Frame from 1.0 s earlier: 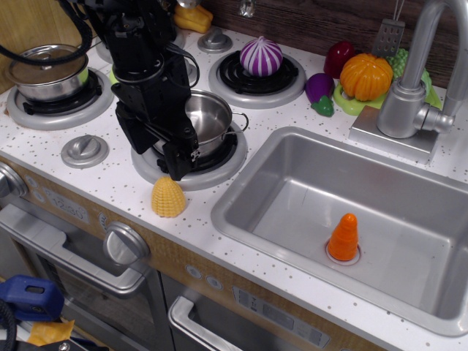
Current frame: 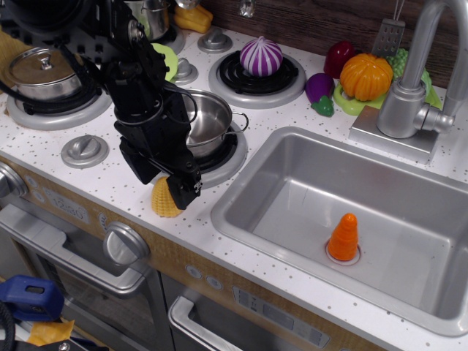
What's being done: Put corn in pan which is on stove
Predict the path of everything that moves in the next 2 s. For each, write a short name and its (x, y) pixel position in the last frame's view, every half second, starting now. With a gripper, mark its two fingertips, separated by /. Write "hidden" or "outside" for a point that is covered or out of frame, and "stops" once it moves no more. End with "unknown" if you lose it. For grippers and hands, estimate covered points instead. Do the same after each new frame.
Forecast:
yellow toy corn: (168, 197) (168, 197) (165, 197) (159, 150) (171, 107)
black robot gripper: (145, 181)/(182, 207) (144, 181)/(178, 205) (148, 186)/(170, 201) (145, 138)/(168, 154) (161, 95)/(182, 112)

